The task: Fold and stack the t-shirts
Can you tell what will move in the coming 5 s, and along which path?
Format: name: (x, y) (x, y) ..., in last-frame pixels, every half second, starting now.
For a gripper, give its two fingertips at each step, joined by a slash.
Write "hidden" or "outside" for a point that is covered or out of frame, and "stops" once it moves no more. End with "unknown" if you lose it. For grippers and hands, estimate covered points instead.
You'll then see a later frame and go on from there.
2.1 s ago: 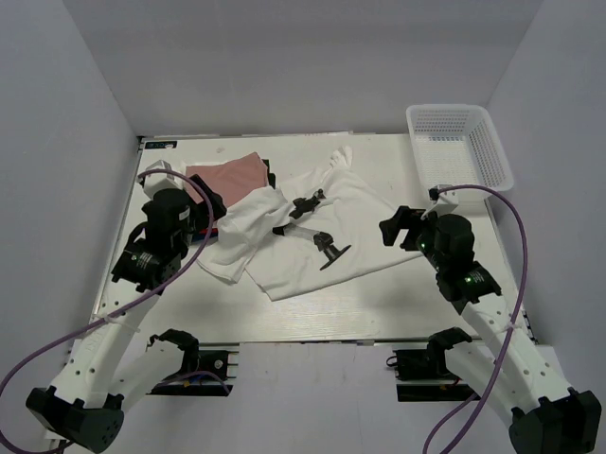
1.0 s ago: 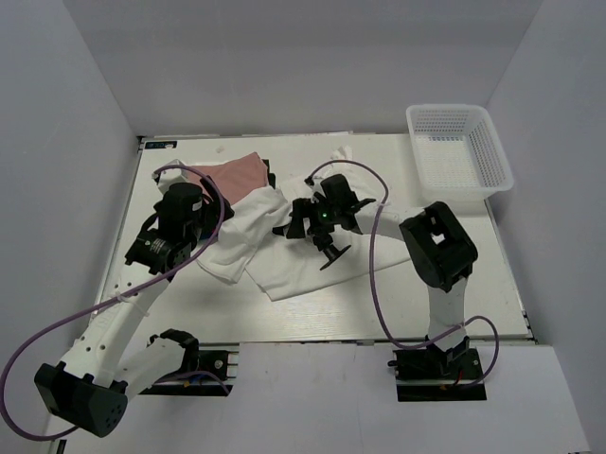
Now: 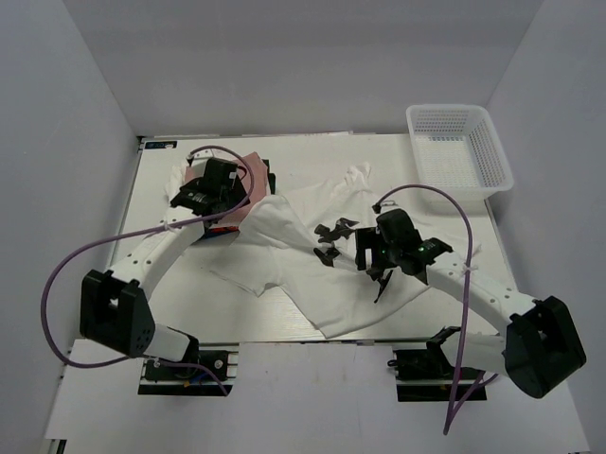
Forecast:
white t-shirt with robot arm print: (339, 256) (339, 256) (342, 257) (356, 262) (370, 266) stops
stack of folded t-shirts with pink top: (223, 194) (223, 194) (223, 194) (223, 194) (223, 194) (222, 196) (205, 182) (189, 162) (187, 153) stops
robot's left gripper: (207, 211)/(237, 198) (200, 208)/(230, 193) (199, 210)/(228, 194) (209, 213)/(239, 203) (211, 209)/(240, 198) (224, 200)/(253, 199) (203, 189)/(231, 187) (197, 155)/(223, 161) (192, 154)/(216, 160) (186, 152)/(211, 154) (182, 129)/(208, 125)
robot's right gripper: (356, 260)/(385, 256) (298, 239)/(318, 230) (299, 249)/(317, 243) (332, 268)/(355, 263) (331, 269)/(353, 263) (330, 268)/(352, 262) (327, 264)/(349, 257) (324, 255)/(347, 250) (326, 254)/(348, 250) (325, 255)/(348, 250) (295, 229)/(315, 220)

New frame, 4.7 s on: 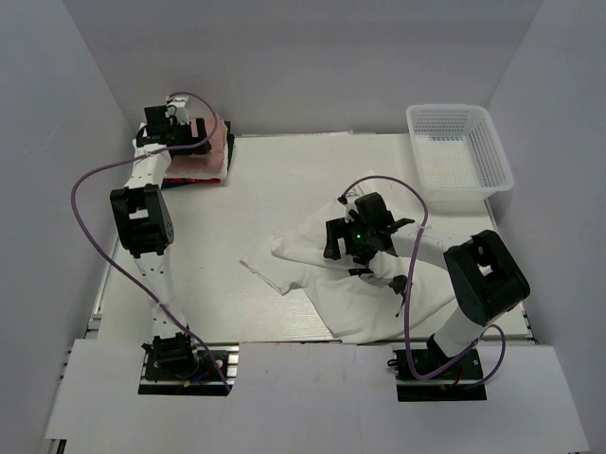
white t-shirt with robot arm print: (369, 266) (366, 266) (364, 266) (364, 266) (340, 248) (314, 233) (299, 227) (299, 227) (301, 226) (301, 208) (278, 201)
robot's left gripper: (186, 146)/(210, 146) (175, 139)/(203, 133) (186, 187)/(210, 175) (278, 229)/(302, 225) (288, 233)/(314, 233) (234, 221)/(259, 210) (221, 219)/(248, 204) (196, 297)/(220, 276) (215, 276)/(215, 276) (208, 166)/(208, 166) (118, 110)/(118, 110)
robot's right gripper: (325, 254)/(347, 247) (277, 232)/(295, 222) (261, 220)/(279, 209) (376, 268)/(404, 277) (369, 256)/(397, 260) (335, 204)/(360, 201) (342, 235)/(367, 233) (333, 274)/(358, 273) (345, 266)/(345, 266) (359, 184)/(359, 184) (396, 149)/(396, 149)

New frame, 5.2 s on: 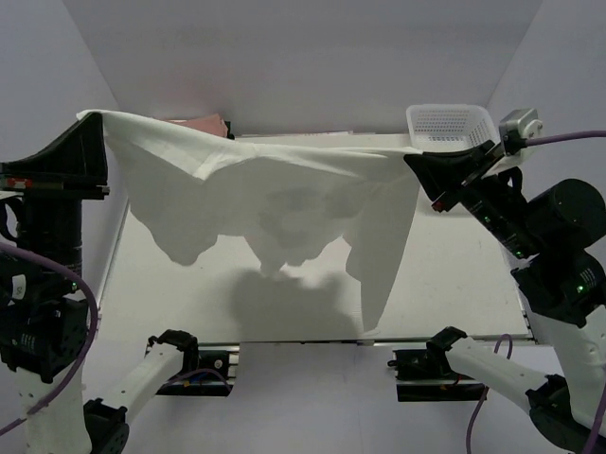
white t-shirt with robot arm print: (268, 201) (284, 222) (273, 154) (295, 217) (297, 223) (293, 227) (287, 233) (281, 234) (281, 234) (283, 234) (292, 235)
robot's left gripper: (94, 106)/(94, 106) (181, 60)/(181, 60) (161, 97)/(161, 97) (198, 237)/(218, 220) (212, 225)/(237, 208) (235, 249)/(261, 237) (231, 280)/(256, 268) (224, 268)/(250, 255) (235, 246)/(260, 233) (235, 241)/(261, 230) (233, 238)/(258, 226)
robot's right gripper: (405, 150)/(405, 150) (364, 132)/(364, 132) (381, 115)/(381, 115) (357, 257)/(370, 254) (365, 240)/(394, 243) (384, 254)/(384, 255) (343, 225)/(343, 225) (282, 257)/(306, 244) (325, 257)/(349, 252) (338, 258)/(338, 258) (404, 282)/(404, 282)

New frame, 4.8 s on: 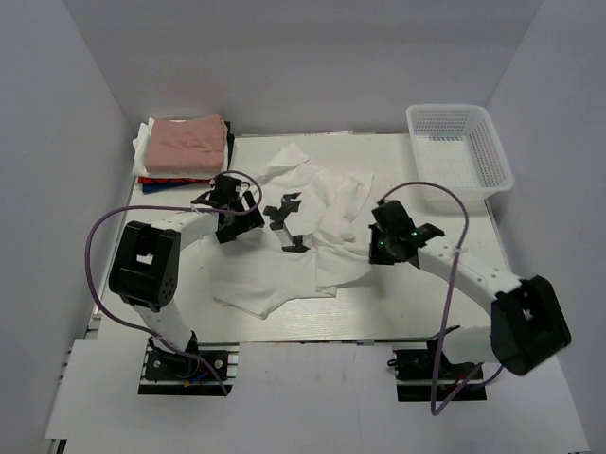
white t-shirt with robot arm print: (285, 234) (301, 236) (309, 237) (309, 237) (310, 236) (311, 234) (311, 233) (311, 233) (312, 239) stops
robot's left gripper: (234, 237)/(260, 226) (231, 243)/(257, 232) (242, 202)/(268, 192) (247, 194)/(272, 188) (248, 191)/(274, 186) (248, 190)/(273, 184) (245, 269)/(271, 260) (263, 305)/(273, 303) (281, 319)/(281, 319) (286, 301)/(316, 299) (234, 246)/(264, 237)
robot's right gripper: (372, 260)/(372, 260) (414, 283)/(430, 289) (353, 208)/(381, 211) (332, 176)/(356, 179) (353, 170)/(377, 176) (333, 176)/(357, 177) (337, 245)/(363, 246) (340, 251)/(365, 253) (344, 253)/(369, 257) (346, 252)/(371, 255) (362, 246)/(390, 248)

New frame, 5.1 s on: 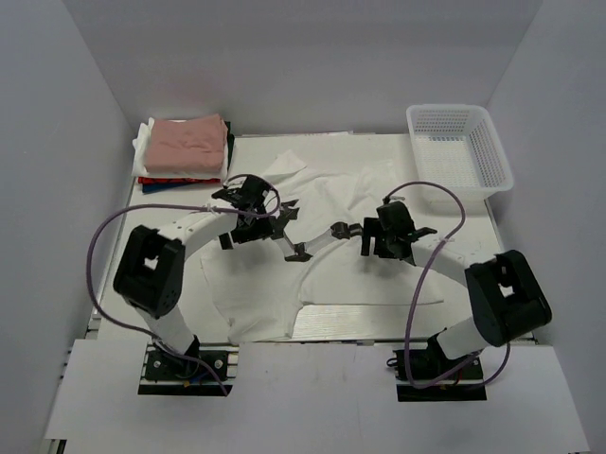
white t-shirt with robot arm print: (313, 243) (317, 220) (318, 208) (318, 208) (318, 208) (317, 212) (316, 216) (320, 230) (326, 231) (328, 219) (329, 211)
robot's left gripper: (232, 246)/(261, 237) (233, 206)/(259, 197) (243, 192)/(268, 185) (224, 274)/(250, 259) (240, 298)/(250, 290) (245, 304)/(245, 304) (246, 315)/(246, 315) (243, 325)/(243, 325) (252, 282)/(252, 282) (251, 234)/(251, 234) (235, 221)/(235, 221)
robot's right gripper: (365, 249)/(393, 251) (369, 217)/(395, 221) (346, 212)/(373, 204) (370, 230)/(398, 235) (396, 244)/(423, 256) (417, 256)/(440, 273) (428, 258)/(428, 258) (444, 273)/(444, 273) (432, 272)/(432, 272) (432, 237)/(432, 237) (431, 219)/(431, 219)

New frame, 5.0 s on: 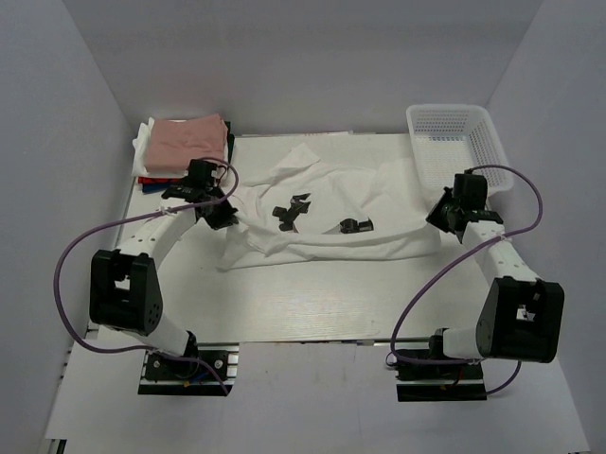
white t-shirt with robot arm print: (329, 211) (327, 208) (327, 207) (327, 207) (322, 230) (318, 249) stops
robot's left gripper: (236, 221)/(236, 221) (236, 209)/(236, 209) (221, 210)/(245, 196) (230, 234)/(253, 219) (223, 252)/(245, 235) (218, 281)/(243, 264) (245, 285)/(271, 280) (252, 283)/(265, 283) (257, 278)/(257, 278) (267, 249)/(267, 249) (256, 225)/(282, 240)
robot's right gripper: (431, 219)/(431, 219) (431, 204)/(431, 204) (415, 196)/(441, 209) (397, 218)/(420, 230) (401, 239)/(423, 254) (401, 262)/(425, 274) (394, 257)/(419, 266) stops

